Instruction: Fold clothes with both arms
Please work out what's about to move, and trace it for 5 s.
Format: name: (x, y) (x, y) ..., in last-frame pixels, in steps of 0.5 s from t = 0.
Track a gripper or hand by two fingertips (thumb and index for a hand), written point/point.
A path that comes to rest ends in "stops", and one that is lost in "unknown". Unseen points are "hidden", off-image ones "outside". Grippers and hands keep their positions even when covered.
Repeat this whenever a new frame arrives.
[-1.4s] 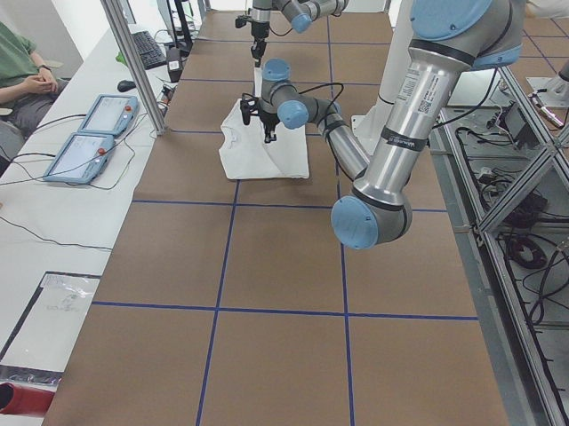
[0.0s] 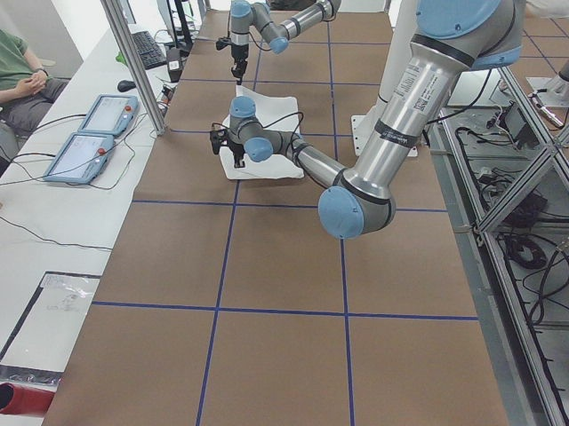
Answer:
white shirt: (262, 138) (262, 139) (262, 140) (261, 140) (261, 140) (261, 140) (263, 139) (265, 137) (267, 134) (280, 123) (294, 116)
robot's left gripper: (238, 167)/(237, 166) (236, 166)/(236, 165) (232, 172)/(230, 160) (235, 166)/(231, 147) (239, 155)/(235, 136) (240, 153)/(235, 134) (240, 152)/(236, 134) (240, 152)/(236, 134) (240, 151)/(236, 133) (240, 148)/(236, 129) (241, 145)/(238, 126)
robot's right gripper: (240, 85)/(240, 85) (243, 89)/(244, 89) (241, 90)/(245, 85) (257, 87)/(261, 80) (280, 101)/(283, 93) (288, 104)/(290, 95) (291, 105)/(293, 97) (295, 100)/(295, 99) (299, 92)/(299, 92) (316, 80)/(316, 80) (351, 74)/(351, 74)

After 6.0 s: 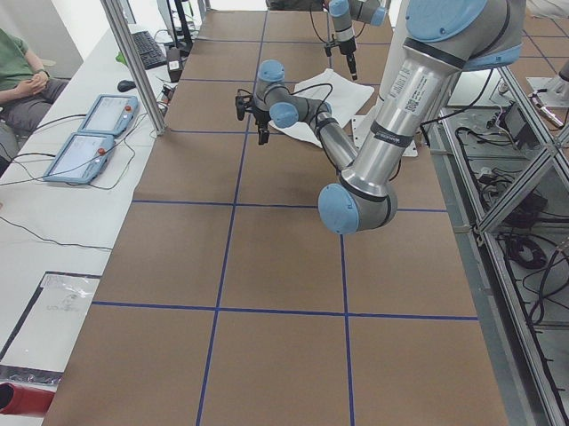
white shirt: (321, 106) (321, 106) (321, 106) (321, 106) (321, 106) (321, 107) (317, 110) (313, 113) (296, 120) (282, 124) (270, 128)
hand on the right: (33, 78)/(35, 86) (33, 79)/(35, 88) (34, 80)/(35, 90) (35, 81)/(36, 91) (36, 84)/(36, 94) (37, 87)/(36, 96) (44, 89)/(45, 97) (50, 90)/(54, 98) stops
robot's left gripper: (260, 144)/(257, 126) (303, 146)/(297, 130) (324, 149)/(316, 134) (330, 150)/(323, 136) (329, 148)/(324, 138) (325, 148)/(321, 140) (320, 143)/(320, 142) (299, 145)/(298, 145) (268, 151)/(268, 150) (236, 153)/(236, 153) (218, 146)/(218, 145)
robot's right gripper: (356, 80)/(355, 74) (329, 73)/(330, 67) (320, 68)/(322, 64) (318, 68)/(320, 63) (317, 68)/(319, 63) (316, 68)/(318, 64) (313, 69)/(315, 64) (311, 68)/(314, 63) (307, 69)/(310, 64) stops

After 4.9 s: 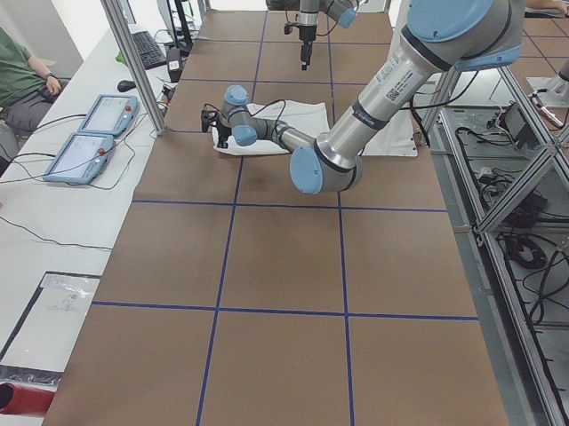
robot's left gripper: (221, 147)/(221, 147) (210, 143)/(210, 142) (200, 148)/(201, 137) (213, 158)/(213, 139) (235, 150)/(235, 131) (248, 144)/(249, 125) stops
robot's right gripper: (304, 71)/(308, 66) (303, 72)/(306, 67) (294, 77)/(298, 71) (292, 84)/(293, 75) (291, 101)/(292, 89) (304, 112)/(303, 99) (314, 114)/(310, 101) stops

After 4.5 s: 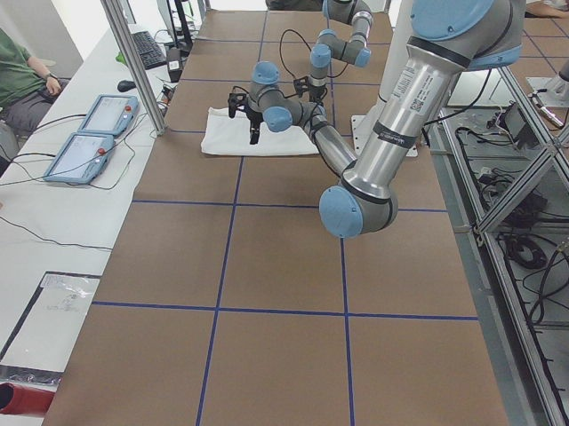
robot's right gripper: (317, 116)/(312, 102) (314, 114)/(309, 100) (311, 106)/(306, 93) (312, 100)/(307, 86) (307, 104)/(301, 91) (305, 112)/(299, 99) (307, 115)/(301, 102) (308, 116)/(302, 102) (309, 116)/(303, 103) (309, 116)/(303, 102) (305, 111)/(299, 97)

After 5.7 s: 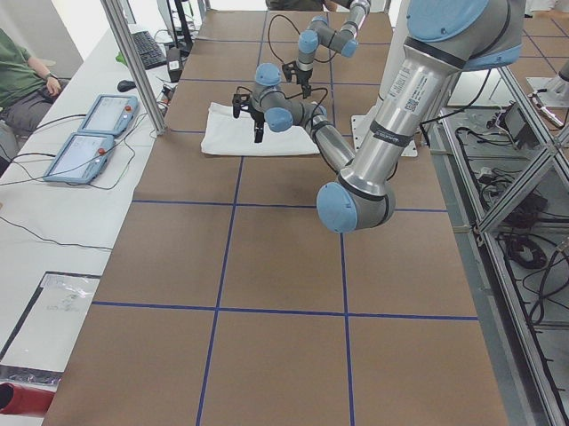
robot's left gripper: (257, 142)/(257, 123) (258, 143)/(258, 124) (258, 145)/(259, 126) (258, 147)/(258, 128) (258, 148)/(259, 130) (258, 147)/(259, 129) (258, 146)/(259, 128) (263, 147)/(263, 128) (288, 152)/(283, 134) (316, 151)/(310, 134) (320, 156)/(314, 141)
robot's right gripper: (305, 98)/(299, 85) (304, 104)/(297, 91) (309, 113)/(301, 101) (309, 116)/(301, 104) (307, 113)/(300, 101) (306, 108)/(300, 95) (306, 100)/(299, 87) (303, 96)/(297, 83) (303, 90)/(298, 80) (300, 87)/(296, 77) (298, 86)/(295, 76)

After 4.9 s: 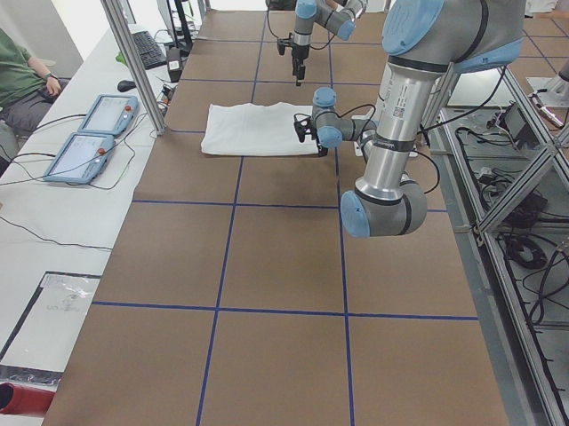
robot's left gripper: (320, 156)/(314, 140) (320, 156)/(314, 142) (319, 154)/(315, 144) (318, 152)/(315, 144) (317, 149)/(316, 146) (316, 146)/(316, 145) stops
robot's right gripper: (298, 86)/(295, 76) (297, 86)/(294, 76) (297, 85)/(294, 75) (297, 85)/(294, 75) (297, 85)/(294, 75) (300, 89)/(300, 79) (307, 101)/(315, 92) (311, 108)/(321, 99) (312, 114)/(323, 105) stops

